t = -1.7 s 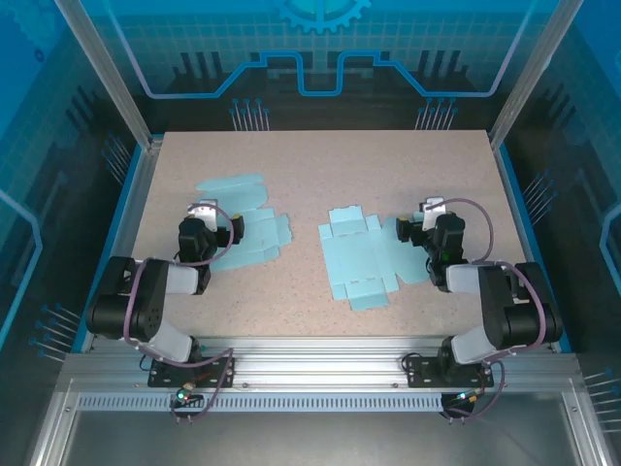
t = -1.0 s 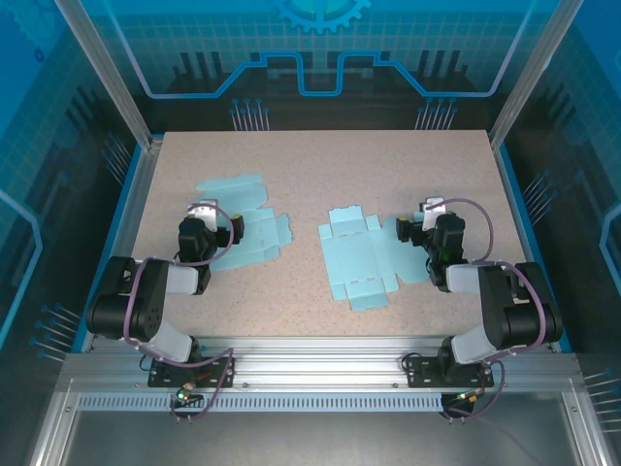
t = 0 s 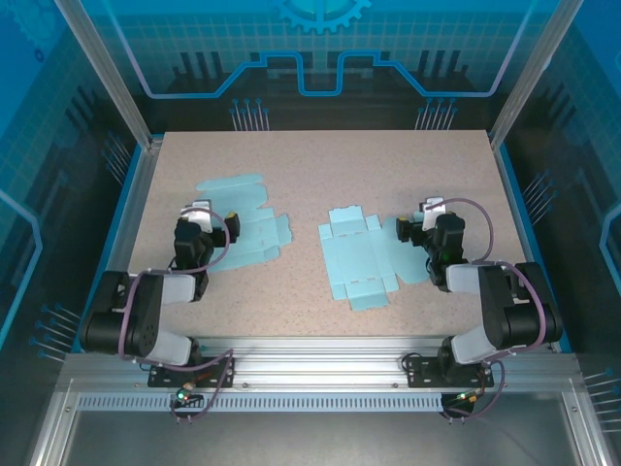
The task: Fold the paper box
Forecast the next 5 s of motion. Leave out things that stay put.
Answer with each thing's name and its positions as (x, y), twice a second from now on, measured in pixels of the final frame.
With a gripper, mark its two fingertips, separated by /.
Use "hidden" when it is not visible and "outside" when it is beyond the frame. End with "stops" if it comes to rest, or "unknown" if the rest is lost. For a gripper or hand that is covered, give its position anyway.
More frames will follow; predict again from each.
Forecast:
light blue paper box: (376, 254) (376, 254) (376, 254) (376, 254) (376, 254) (376, 254) (376, 250) (373, 237) stops
robot's left gripper: (197, 215)/(230, 214) (181, 206)/(216, 200) (226, 221)/(259, 223) (220, 225)/(254, 222) (225, 226)/(257, 220) (232, 225)/(263, 219) (235, 228)/(265, 220) (253, 238)/(279, 229) (280, 247)/(302, 240) (313, 273)/(333, 265) (326, 286)/(344, 276)
robot's right gripper: (404, 217)/(437, 213) (417, 209)/(453, 209) (408, 237)/(444, 244) (381, 291)/(414, 289) (368, 304)/(393, 300) (366, 319)/(392, 316) (361, 309)/(379, 308) (347, 296)/(365, 296) (343, 263)/(362, 263) (379, 253)/(399, 256) (381, 251)/(396, 255)

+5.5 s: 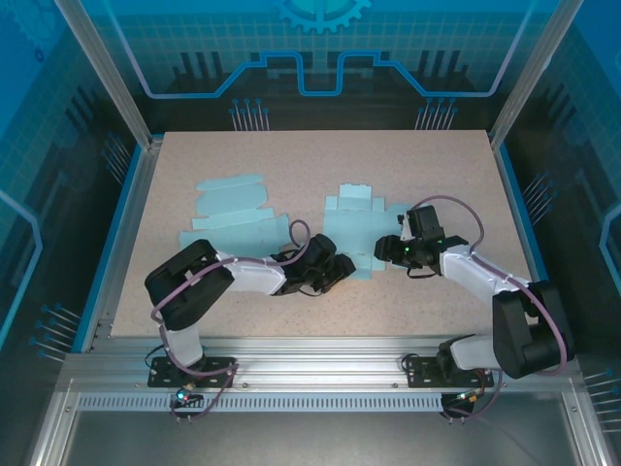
light blue paper box: (374, 232) (378, 228) (374, 212) (362, 190) (358, 186) (368, 193) (363, 200) (350, 208) (351, 208) (347, 213) (343, 218)
robot's left gripper: (338, 279)/(351, 270) (346, 271)/(350, 267) (340, 250)/(341, 250) (326, 216)/(327, 216) (315, 204)/(315, 205) (297, 184)/(297, 185) (289, 182)/(289, 182) (283, 179)/(284, 179) (288, 181)/(289, 182) (274, 154)/(298, 190) (304, 125)/(318, 171)
robot's right gripper: (378, 251)/(393, 254) (377, 250)/(394, 254) (375, 247)/(398, 252) (376, 221)/(406, 221) (372, 203)/(403, 197) (389, 206)/(424, 191) (397, 217)/(433, 201) (399, 220)/(432, 204) (400, 220)/(401, 219) (391, 225)/(392, 224) (385, 227)/(385, 226)

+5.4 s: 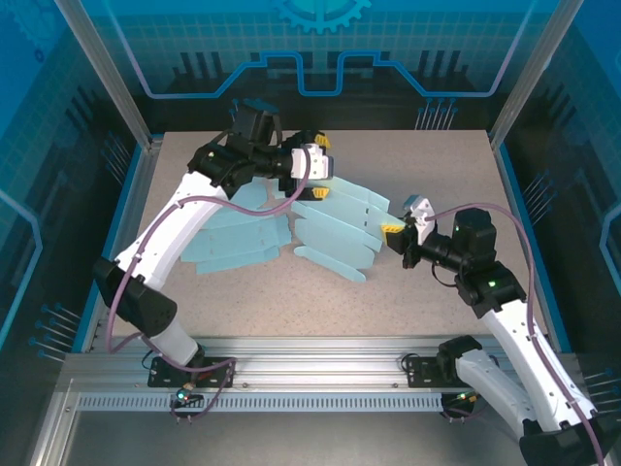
light blue paper box: (340, 222) (341, 223) (343, 223) (353, 219) (357, 220) (361, 213) (359, 217) (358, 220) stops
robot's left gripper: (329, 150)/(327, 188) (326, 174)/(326, 179) (332, 180)/(332, 181) (342, 176)/(343, 176) (341, 186)/(341, 186) (341, 183)/(341, 183) (340, 190)/(341, 190) stops
robot's right gripper: (383, 227)/(383, 226) (379, 225)/(380, 224) (384, 210)/(385, 209) (397, 210)/(407, 209) (406, 206)/(420, 210) (391, 216)/(398, 219) (394, 209)/(400, 212) (390, 204)/(396, 209) (388, 213)/(395, 218) (380, 206)/(385, 210) (373, 209)/(378, 213)

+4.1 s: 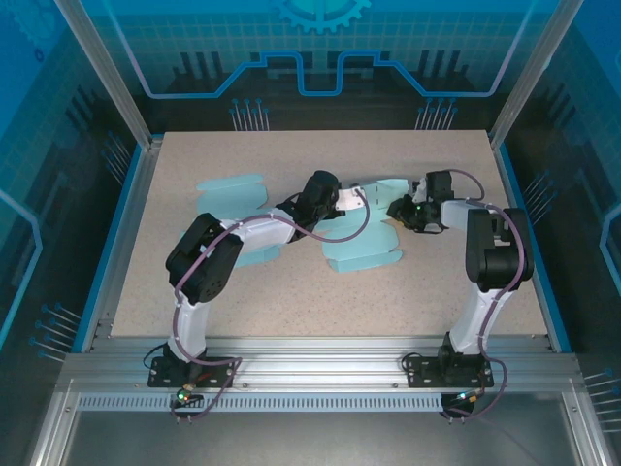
robot's left gripper: (340, 189)/(340, 190) (341, 191)/(341, 192) (343, 193)/(343, 194) (348, 192)/(348, 192) stops
robot's right gripper: (388, 213)/(393, 217) (377, 204)/(382, 208) (375, 213)/(381, 218) (393, 208)/(400, 213) (391, 182)/(402, 188) (377, 190)/(387, 197) (382, 189)/(391, 195) (423, 187)/(432, 194) (417, 185)/(425, 191) (403, 192)/(409, 199) (392, 197)/(399, 203)

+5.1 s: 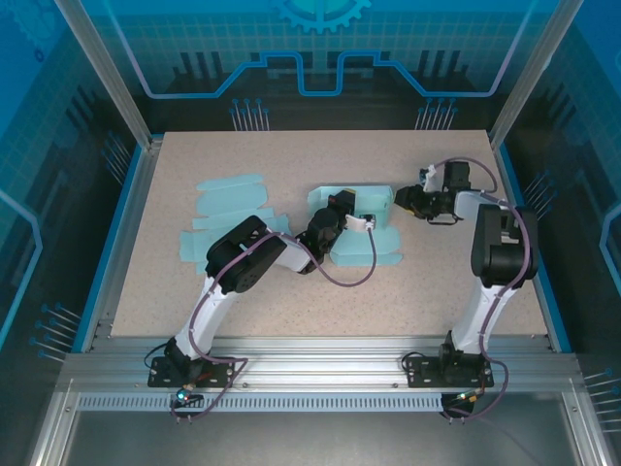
light blue paper box: (358, 222) (358, 222) (359, 222) (358, 221) (357, 221) (355, 220) (367, 230) (377, 236) stops
robot's left gripper: (352, 193)/(352, 193) (352, 193)/(352, 193) (352, 193)/(352, 193) (352, 194)/(352, 194) (353, 191)/(353, 198) (339, 177)/(352, 199) (289, 167)/(325, 185) (274, 190)/(309, 196) (295, 207)/(325, 210) (310, 206)/(340, 209) (320, 209)/(350, 215)
robot's right gripper: (392, 201)/(400, 206) (387, 213)/(395, 217) (379, 212)/(389, 215) (380, 209)/(389, 210) (381, 209)/(383, 209) (380, 205)/(382, 205) (393, 206)/(395, 206) (406, 218)/(408, 218) stops

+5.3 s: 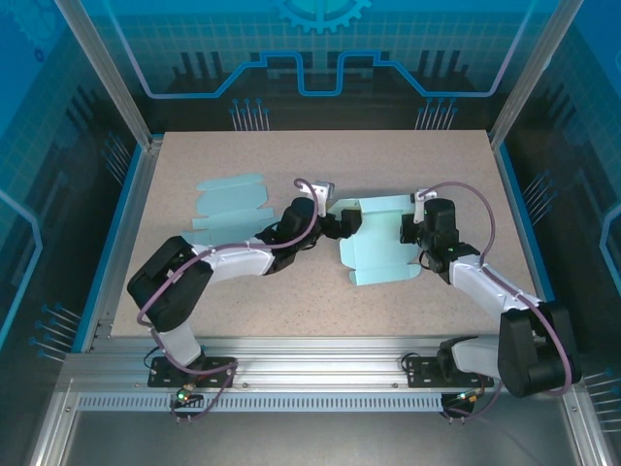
robot's left gripper: (329, 206)/(358, 212) (308, 226)/(336, 228) (317, 243)/(342, 243) (335, 230)/(350, 231) (347, 229)/(360, 231) (351, 223)/(366, 228) (342, 220)/(359, 229) (320, 218)/(341, 225) (333, 225)/(365, 233) (340, 221)/(372, 230) (333, 220)/(366, 226)

